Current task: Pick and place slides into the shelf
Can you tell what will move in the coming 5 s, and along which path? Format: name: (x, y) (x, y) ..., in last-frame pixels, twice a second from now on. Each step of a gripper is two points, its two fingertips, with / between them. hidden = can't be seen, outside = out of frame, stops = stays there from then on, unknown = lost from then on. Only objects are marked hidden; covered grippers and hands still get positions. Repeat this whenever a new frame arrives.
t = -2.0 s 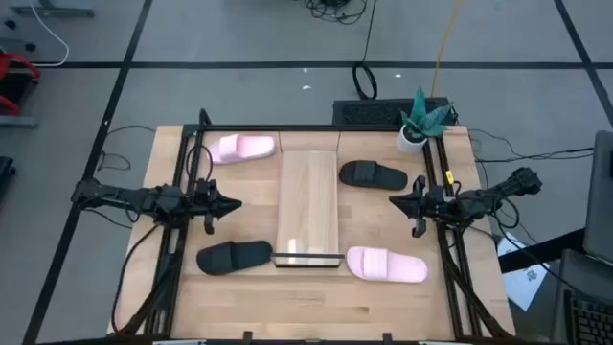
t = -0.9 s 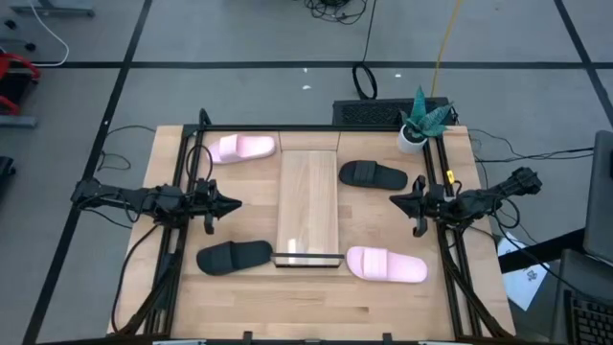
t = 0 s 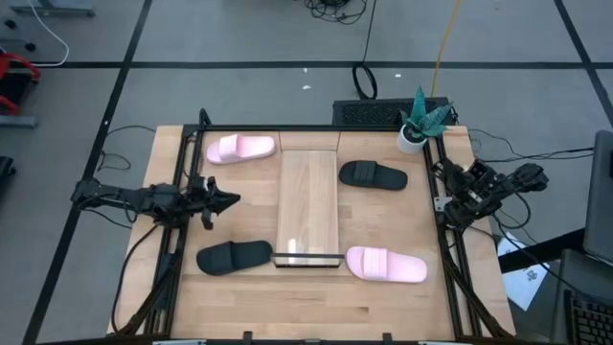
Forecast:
robot's left gripper: (240, 198)/(240, 199) (201, 163)/(200, 164) (213, 159)/(213, 160) (221, 165)/(222, 166) (222, 164)/(222, 166) (226, 170)/(227, 172) stops
robot's right gripper: (447, 162)/(447, 162) (443, 172)/(443, 172) (404, 145)/(404, 145) (391, 175)/(392, 173) (375, 189)/(383, 181) (372, 179)/(380, 176) (373, 173)/(380, 173) (374, 172)/(381, 173) (372, 175)/(379, 173) (374, 174)/(381, 174) (370, 172)/(376, 173)

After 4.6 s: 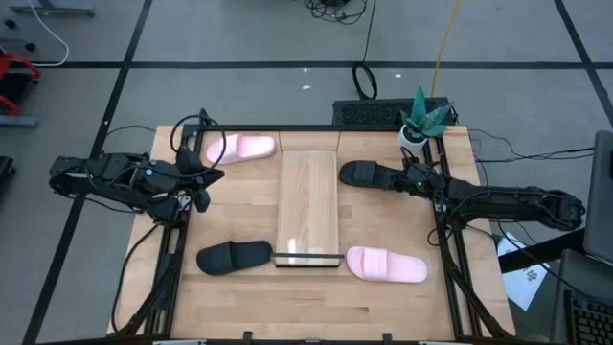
black slide sandal: (373, 175) (372, 175) (371, 175) (370, 174) (371, 169) (358, 150) (315, 155) (310, 161) (307, 164) (309, 158) (310, 152)
robot's left gripper: (224, 173)/(225, 174) (224, 171)/(225, 173) (224, 171)/(225, 173) (224, 172)/(225, 173) (224, 172)/(225, 174) (224, 172)/(225, 173) (219, 173)/(220, 175) (210, 167)/(211, 169) stops
robot's right gripper: (375, 173)/(382, 173) (368, 174)/(375, 175) (357, 174)/(364, 175) (356, 170)/(358, 170) (364, 170)/(364, 170) (354, 141)/(354, 141) (309, 154)/(309, 154) (302, 161)/(302, 161) (300, 159)/(301, 159) (298, 158)/(298, 158) (301, 150)/(301, 150)

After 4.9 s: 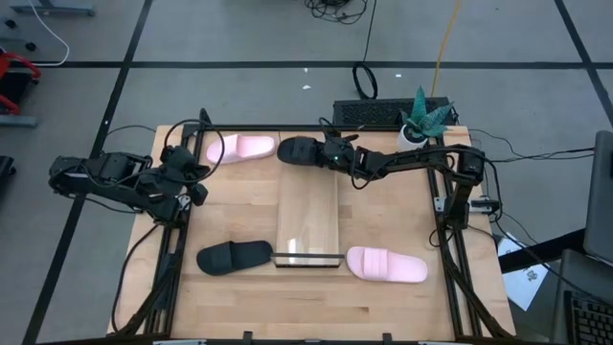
robot's right gripper: (301, 149)/(301, 149) (299, 149)/(300, 149) (301, 148)/(301, 148) (293, 152)/(293, 152) (294, 152)/(295, 152) (293, 152)/(295, 152) (289, 152)/(294, 153) (292, 152)/(297, 152) stops

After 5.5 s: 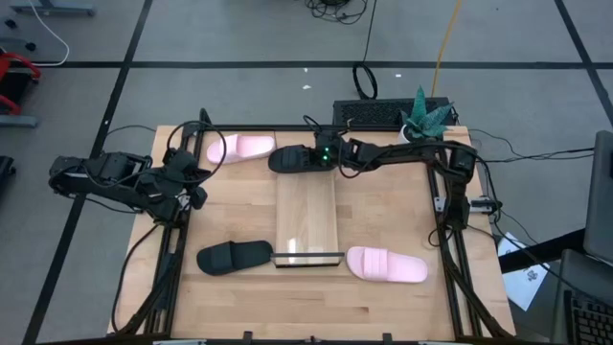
robot's left gripper: (212, 173)/(213, 175) (212, 174)/(213, 175) (220, 216)/(220, 218) (213, 248)/(214, 249) (209, 260)/(209, 260) (208, 257)/(210, 257) (208, 258)/(214, 259) (213, 257)/(220, 258) (220, 253)/(225, 254) (229, 253)/(229, 253) (230, 255)/(230, 255)
robot's right gripper: (297, 153)/(303, 152) (311, 149)/(317, 148) (320, 144)/(325, 141) (328, 137)/(334, 133) stops

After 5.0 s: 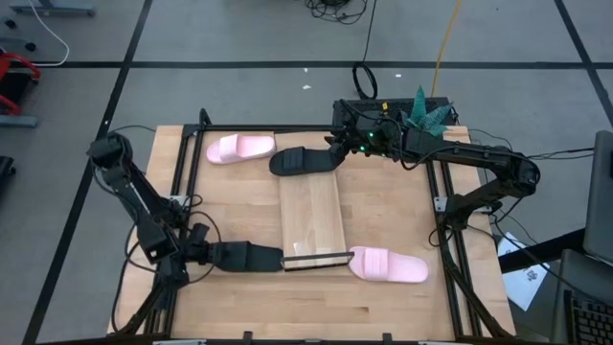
black slide sandal: (245, 257) (237, 240) (230, 223) (234, 201) (248, 200) (268, 201) (287, 191) (301, 187) (307, 188) (307, 185) (307, 182)
robot's left gripper: (230, 255)/(230, 255) (224, 247)/(224, 247) (217, 221)/(217, 221) (218, 200)/(218, 200) (235, 201)/(235, 201) (261, 202)/(261, 202) (275, 190)/(275, 190) (288, 185)/(288, 185) (294, 188)/(294, 188) (294, 188)/(294, 188) (293, 181)/(293, 181)
robot's right gripper: (325, 137)/(330, 132) (325, 137)/(330, 132) (326, 136)/(331, 131) (326, 133)/(332, 129) (322, 122)/(327, 118) (322, 124)/(328, 119) (325, 129)/(330, 123) (329, 121)/(335, 116) stops

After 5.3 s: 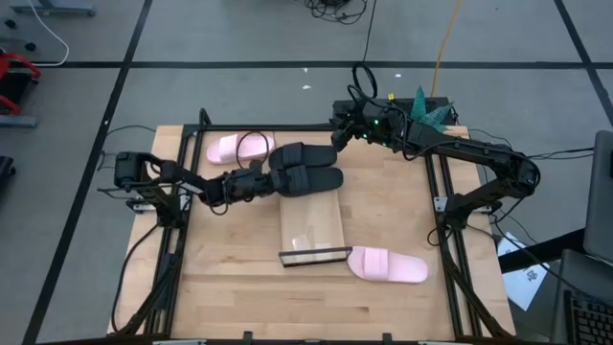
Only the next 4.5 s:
robot's left gripper: (291, 178)/(291, 178) (291, 177)/(291, 177) (290, 173)/(290, 173) (289, 171)/(289, 171) (289, 170)/(289, 170) (290, 170)/(290, 170) (290, 170)/(290, 170) (290, 172)/(290, 172) (279, 170)/(281, 169) (280, 173)/(282, 173)

